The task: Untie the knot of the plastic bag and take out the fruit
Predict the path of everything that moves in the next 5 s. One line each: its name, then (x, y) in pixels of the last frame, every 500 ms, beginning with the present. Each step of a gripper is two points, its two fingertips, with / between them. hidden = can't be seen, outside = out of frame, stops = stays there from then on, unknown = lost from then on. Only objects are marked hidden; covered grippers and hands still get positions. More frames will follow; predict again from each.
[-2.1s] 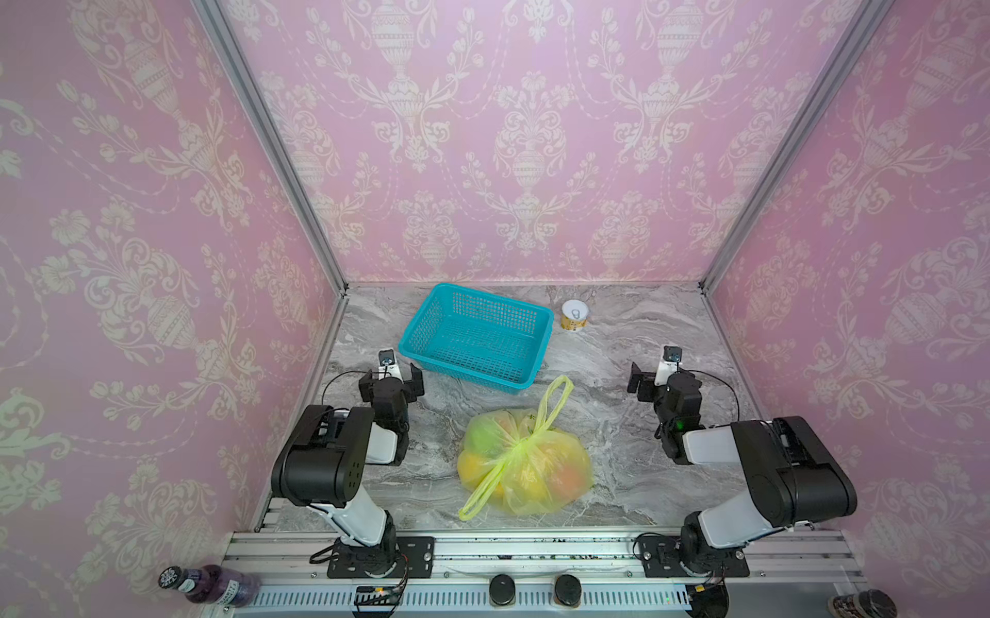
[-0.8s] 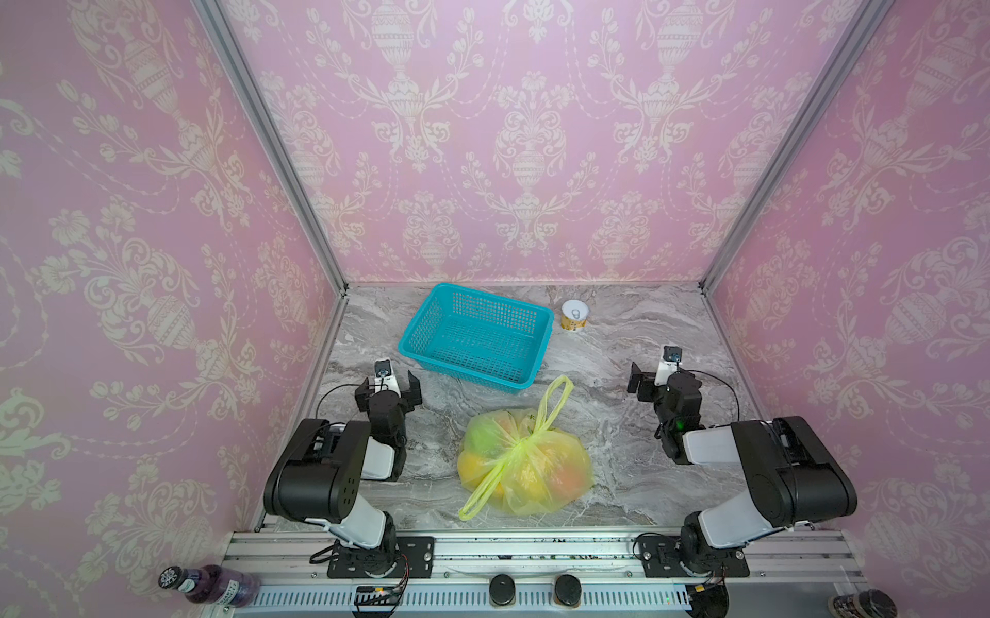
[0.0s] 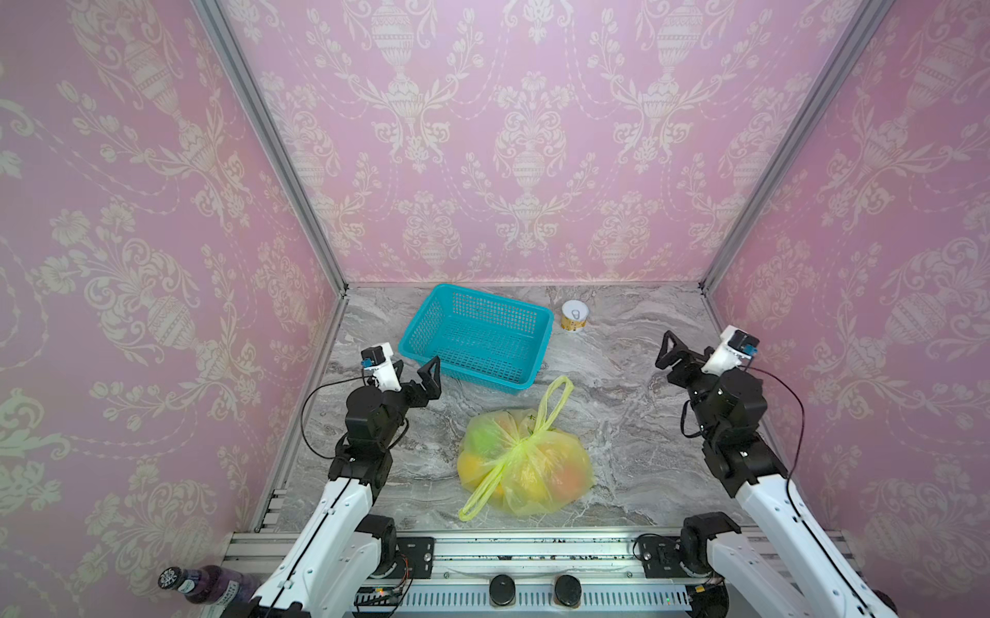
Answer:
yellow plastic bag of fruit: (524, 459) (524, 459) (524, 459) (524, 459) (524, 459) (525, 458) (526, 457) (528, 453) (533, 448) (538, 445) (540, 443)
robot's left gripper: (403, 362)/(438, 359) (382, 382)/(419, 373) (431, 389)/(456, 387) (464, 398)/(489, 404) (480, 412)/(506, 424) (484, 421)/(510, 436) (495, 426)/(508, 434) (492, 417)/(493, 417) (483, 407)/(484, 407) (475, 400)/(475, 400) (469, 398)/(470, 398)
robot's right gripper: (666, 333)/(703, 348) (644, 386)/(673, 395) (568, 448)/(598, 434) (537, 450)/(571, 429) (520, 454)/(545, 435) (534, 447)/(535, 446) (539, 443)/(539, 443) (548, 439)/(548, 438) (578, 434)/(579, 433) (597, 434)/(598, 434) (607, 434)/(608, 434)

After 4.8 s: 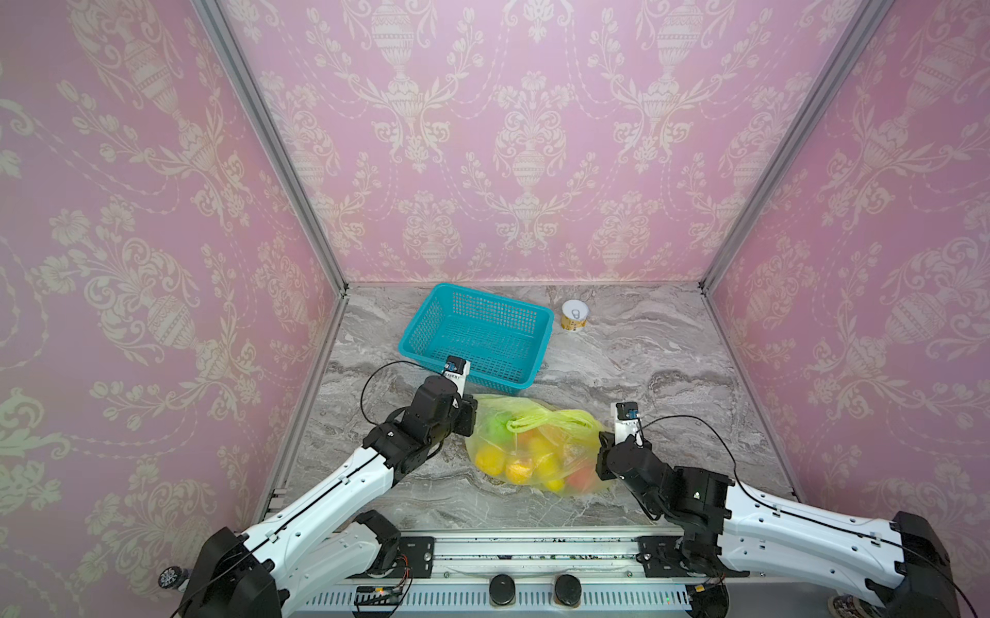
robot's left gripper: (471, 399)/(472, 399) (466, 397)/(467, 398) (466, 399)/(467, 399) (467, 400)/(468, 400) (467, 399)/(468, 399) (466, 399)/(468, 400) (448, 396)/(476, 405) (490, 414)/(515, 434) (494, 413)/(521, 436) (503, 418)/(522, 435) (504, 407)/(505, 407)
robot's right gripper: (600, 434)/(601, 434) (617, 435)/(618, 435) (611, 434)/(636, 434) (563, 434)/(598, 423) (588, 411)/(622, 408) (585, 416)/(598, 415) (590, 414)/(591, 414) (585, 412)/(585, 412) (578, 416)/(579, 416) (572, 419)/(572, 419) (587, 416)/(588, 416)

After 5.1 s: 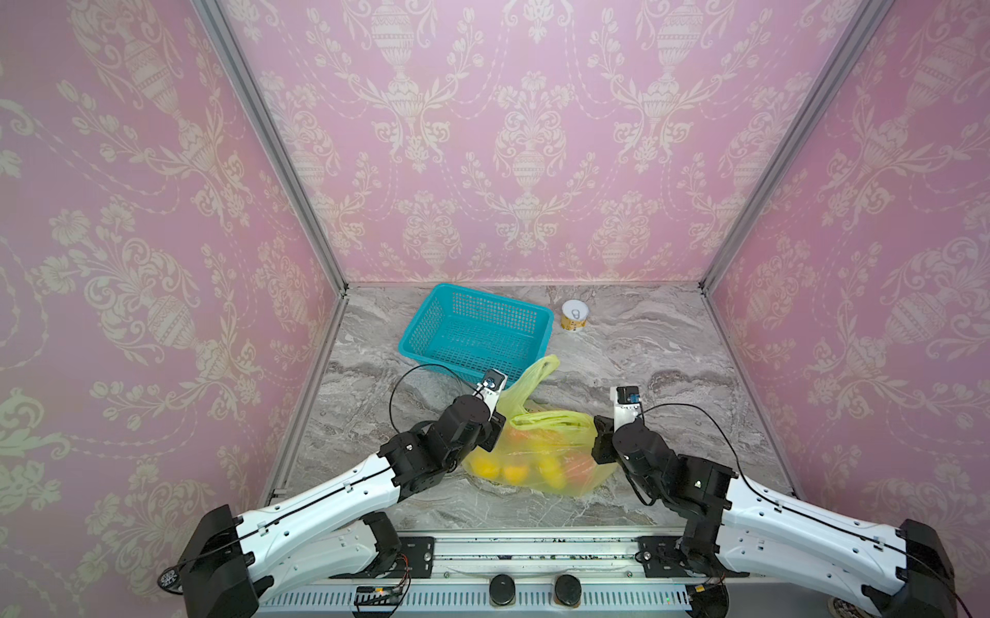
yellow plastic bag of fruit: (535, 443) (533, 436) (534, 436) (534, 438) (535, 440) (537, 439) (551, 427) (591, 394) (605, 398) (606, 406) (604, 406)
yellow-red peach: (484, 465) (484, 465) (484, 465) (484, 465) (484, 465) (485, 463) (498, 450) (541, 413) (552, 397) stops
robot's left gripper: (495, 402)/(496, 402) (483, 399)/(484, 399) (484, 399)/(485, 400) (479, 398)/(489, 403) (485, 380)/(522, 404) (524, 371)/(530, 375) (544, 350)/(545, 350) (597, 296)/(598, 296) (586, 346)/(587, 347) (574, 306)/(595, 322) (679, 336)/(685, 349)
robot's right gripper: (594, 418)/(595, 418) (593, 425)/(621, 420) (555, 409)/(592, 397) (574, 391)/(575, 391) (573, 397)/(574, 396) (572, 399)/(572, 399) (617, 388)/(617, 388) (663, 358)/(664, 358) (664, 375)/(665, 375) (660, 402)/(661, 402) (659, 408)/(659, 408)

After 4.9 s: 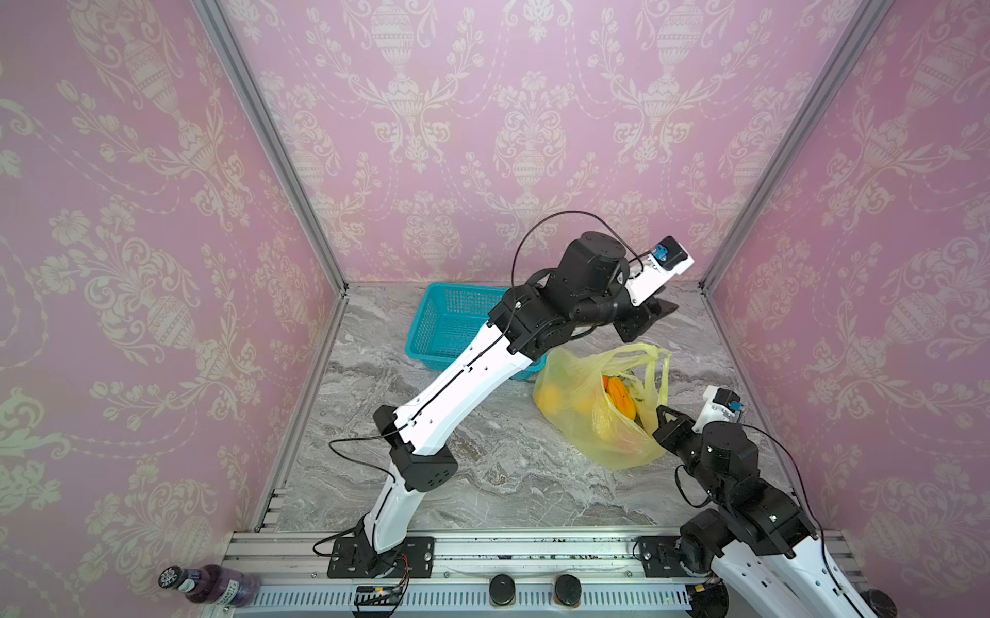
yellow plastic bag of fruit: (603, 406) (605, 406) (606, 406) (605, 406) (605, 406) (604, 405) (603, 385) (608, 387) (612, 396) stops
yellow-red peach: (552, 399) (554, 399) (555, 400) (554, 399) (554, 399) (553, 397) (556, 386) (571, 399) (586, 416) stops
robot's left gripper: (660, 289)/(672, 307) (650, 379)/(655, 391) (617, 369)/(627, 396) (633, 339)/(642, 375) (617, 358)/(623, 391) (620, 360)/(620, 362) (599, 291)/(599, 292) (563, 295)/(564, 296) (553, 372)/(554, 372) (563, 362)/(563, 362) (570, 357)/(571, 358)
robot's right gripper: (658, 408)/(659, 408) (661, 410)/(662, 411) (663, 411)/(663, 411) (658, 409)/(659, 410) (659, 409)/(660, 410) (661, 410)/(662, 410) (654, 410)/(655, 410) (669, 414)/(671, 415) (673, 413)/(695, 424) (625, 413)/(648, 415) (593, 428)/(617, 423)

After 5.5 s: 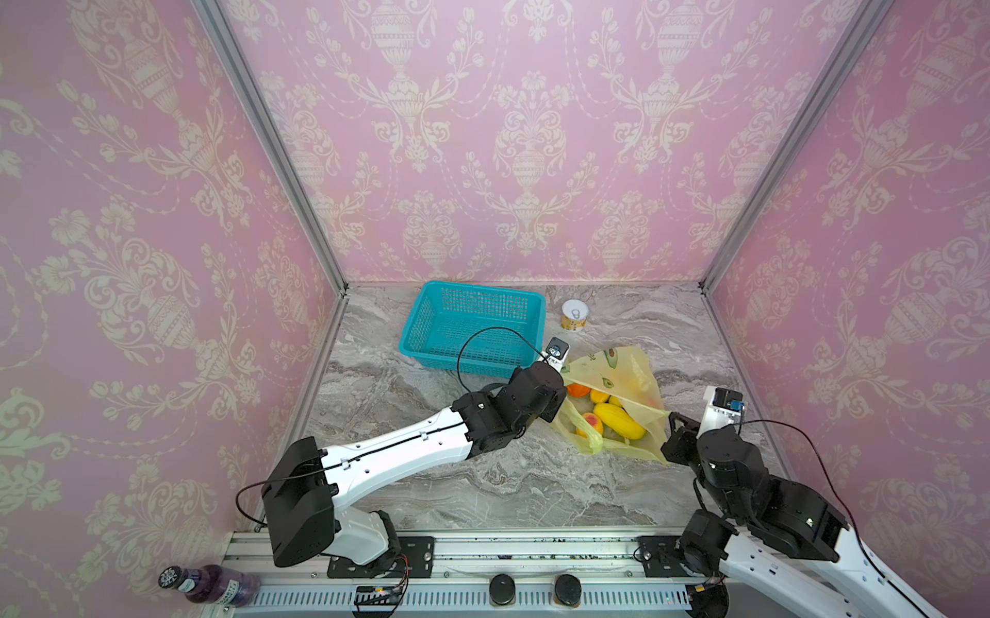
yellow-red peach: (589, 425) (589, 426) (586, 427) (586, 428) (586, 429) (586, 430) (585, 429) (581, 427) (578, 425) (601, 425) (597, 382)
robot's left gripper: (549, 374)/(550, 375) (562, 381)/(563, 381) (559, 379)/(559, 379) (544, 372)/(545, 372) (545, 369)/(546, 370) (549, 370)/(550, 370) (550, 371)/(551, 371) (547, 375)/(548, 375) (542, 372)/(543, 372) (537, 369)/(537, 369) (529, 380)/(530, 380)
robot's right gripper: (671, 415)/(672, 415) (698, 427)/(698, 427) (717, 411)/(729, 419) (657, 395)/(678, 397) (587, 429)/(592, 426) (597, 428)/(609, 426) (570, 419)/(610, 418) (563, 420)/(597, 421) (567, 414)/(588, 414) (586, 414)/(607, 413) (581, 382)/(602, 378)

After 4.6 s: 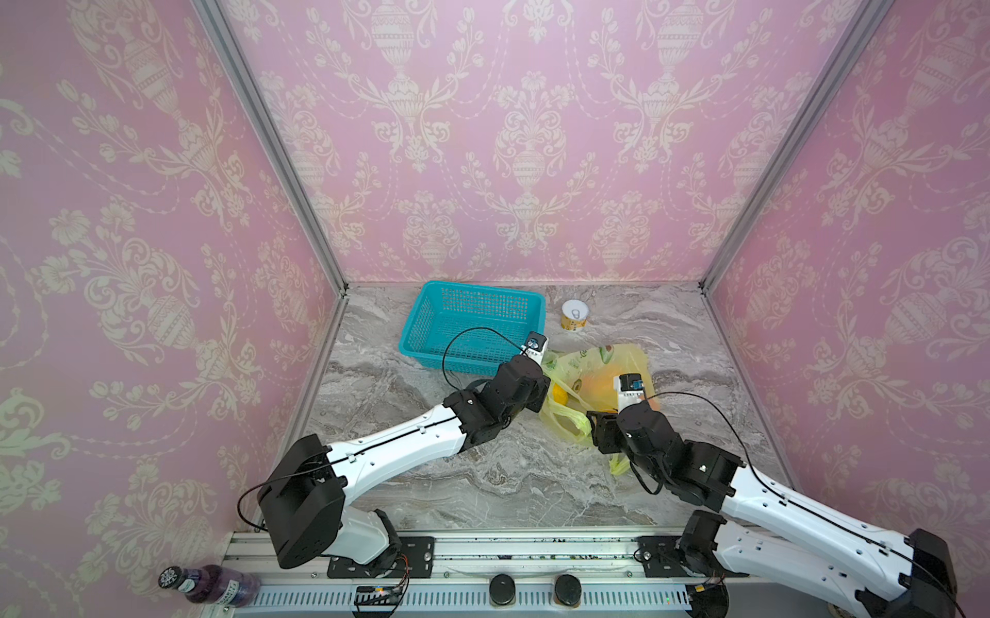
yellow-red peach: (605, 425) (596, 375) (506, 325) (500, 341) (498, 356) stops
robot's left gripper: (536, 369)/(537, 369) (528, 381)/(529, 382) (524, 384)/(524, 384) (522, 385)/(523, 386) (522, 384)/(523, 385) (522, 384)/(522, 384) (527, 378)/(527, 378) stops
robot's right gripper: (588, 414)/(608, 413) (572, 365)/(593, 361) (490, 312)/(509, 309) (479, 340)/(497, 336) (480, 349)/(509, 342) (544, 333)/(567, 329) (556, 423)/(567, 418) (555, 432)/(568, 428) (545, 417)/(580, 411) (532, 398)/(561, 394) (536, 391)/(564, 388)

